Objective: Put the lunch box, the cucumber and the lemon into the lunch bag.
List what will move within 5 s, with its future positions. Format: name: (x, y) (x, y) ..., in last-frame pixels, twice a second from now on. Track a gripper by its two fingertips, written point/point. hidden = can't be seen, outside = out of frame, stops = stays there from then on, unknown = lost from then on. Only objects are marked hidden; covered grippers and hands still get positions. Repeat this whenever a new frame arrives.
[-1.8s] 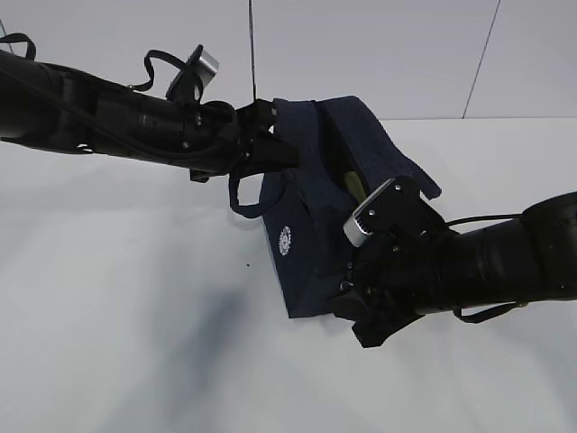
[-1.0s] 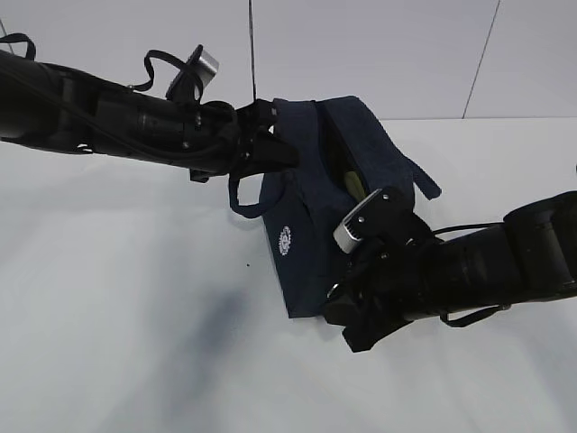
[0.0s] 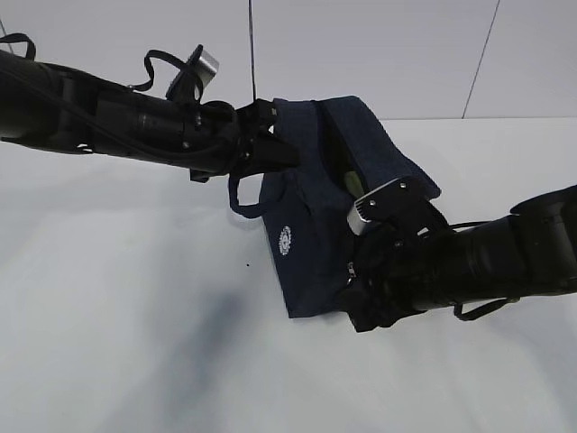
robot's right gripper: (333, 309)/(350, 294) (324, 309)/(341, 294) (334, 305)/(345, 296) (339, 302)/(342, 299) (340, 301)/(341, 300) (345, 296)/(346, 296) (356, 300)/(357, 299) (349, 305)/(363, 291) (339, 307)/(351, 290) (329, 306)/(342, 290) (333, 297)/(337, 291)

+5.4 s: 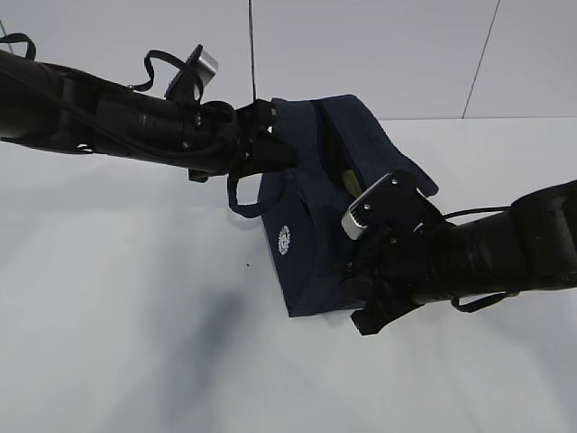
navy blue lunch bag: (334, 205) (334, 205) (334, 205) (334, 206) (334, 206) (334, 207) (335, 208) (336, 210) (336, 217) stops
robot's left gripper: (298, 158)/(298, 158) (297, 158)/(297, 158) (297, 158)/(297, 158) (297, 158)/(297, 158) (296, 158)/(296, 158) (297, 158)/(297, 158) (297, 158)/(297, 158) (295, 162)/(299, 160) (295, 179)/(318, 168) (289, 162)/(313, 158) (249, 154)/(276, 158)
robot's right gripper: (339, 294)/(339, 293) (342, 299)/(343, 298) (352, 291)/(352, 291) (355, 313)/(355, 313) (360, 303)/(361, 302) (375, 320)/(376, 319) (376, 319)/(376, 318) (378, 314)/(378, 314) (378, 318)/(379, 317) stops

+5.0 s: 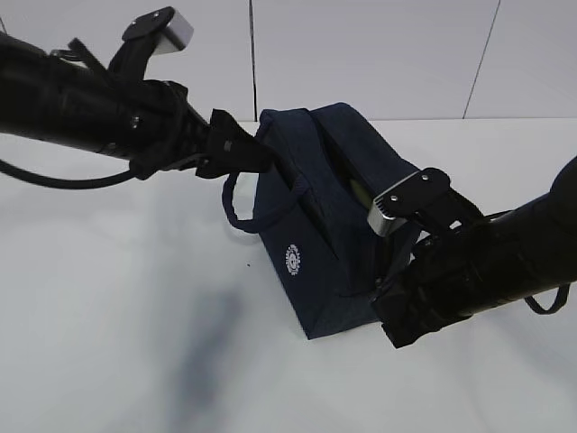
robot's left gripper: (249, 154)/(276, 158) (245, 202)/(270, 217) (271, 227)/(294, 245) (284, 224)/(306, 242) (301, 230)/(323, 249) (309, 229)/(323, 241) (316, 235)/(316, 235) stops
robot's right gripper: (377, 319)/(377, 319) (371, 320)/(372, 319) (344, 317)/(345, 316) (336, 316)/(336, 315) (335, 317)/(335, 316) (335, 317)/(335, 316) (338, 316)/(338, 316) (340, 319)/(341, 318) (344, 311)/(345, 310) (348, 302)/(349, 301) (352, 290)/(353, 290)

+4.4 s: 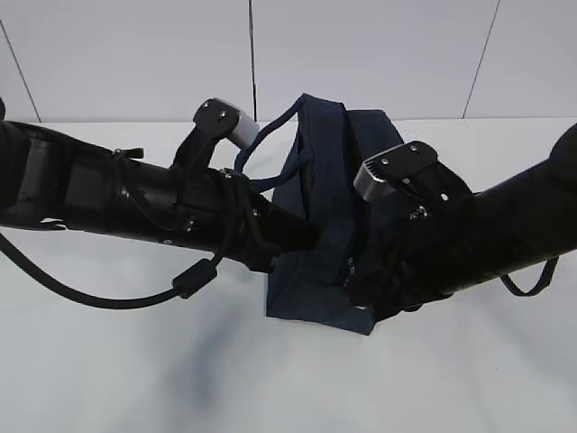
navy blue lunch bag: (340, 214) (340, 213) (342, 213) (346, 216) stops
robot's right gripper: (347, 305)/(348, 304) (352, 291)/(352, 290) (351, 276)/(351, 276) (372, 273)/(372, 272) (392, 265)/(392, 264) (392, 238)/(392, 238) (379, 212)/(379, 212) (361, 198)/(361, 198) (352, 173)/(352, 172) (342, 163)/(343, 163) (348, 153)/(349, 153)

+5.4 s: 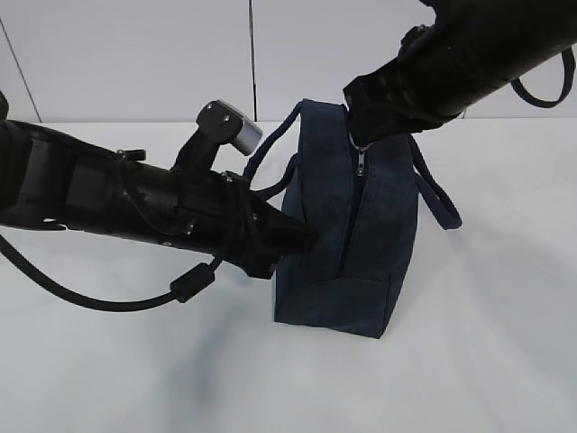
navy blue lunch bag: (347, 219) (346, 217) (345, 217) (346, 216) (347, 216) (348, 217) (346, 218) (327, 200) (305, 178) (275, 151) (272, 153)
robot's left gripper: (317, 239)/(317, 239) (317, 239)/(317, 239) (316, 239)/(316, 239) (316, 239)/(316, 239) (315, 241)/(315, 241) (310, 248)/(310, 248) (309, 249)/(309, 249) (288, 231)/(288, 231) (223, 158)/(223, 158) (199, 126)/(199, 126) (163, 118)/(192, 129)
robot's right gripper: (354, 143)/(355, 143) (372, 111)/(372, 111) (361, 85)/(362, 85) (356, 84)/(356, 84) (355, 83)/(356, 83) (353, 101)/(354, 101) (350, 109)/(350, 109) (357, 118)/(357, 118) (357, 111)/(357, 111) (347, 105)/(347, 105) (355, 110)/(355, 110)

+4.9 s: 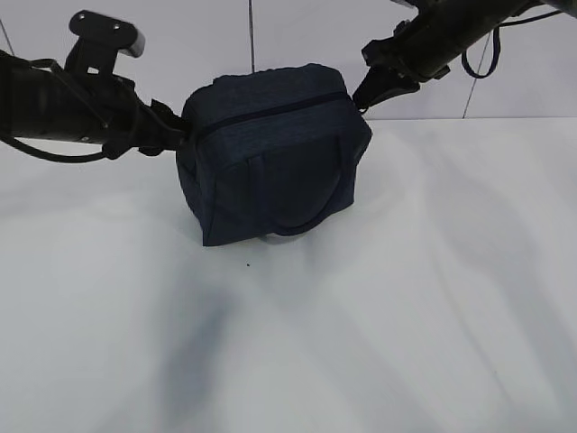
robot's left gripper: (171, 119)/(193, 128) (150, 108)/(179, 134) (194, 96)/(213, 133) (254, 142)/(263, 185) (242, 141)/(243, 145) (238, 138)/(239, 140) (237, 136)/(237, 138) (233, 132)/(233, 134) (231, 132)/(232, 133) stops
robot's right gripper: (352, 108)/(353, 108) (358, 112)/(359, 112) (357, 102)/(357, 102) (353, 100)/(353, 100) (354, 97)/(354, 97) (362, 112)/(362, 112) (358, 133)/(358, 133) (356, 146)/(357, 146) (346, 148)/(355, 147) (339, 111)/(358, 109) (348, 57)/(367, 54)

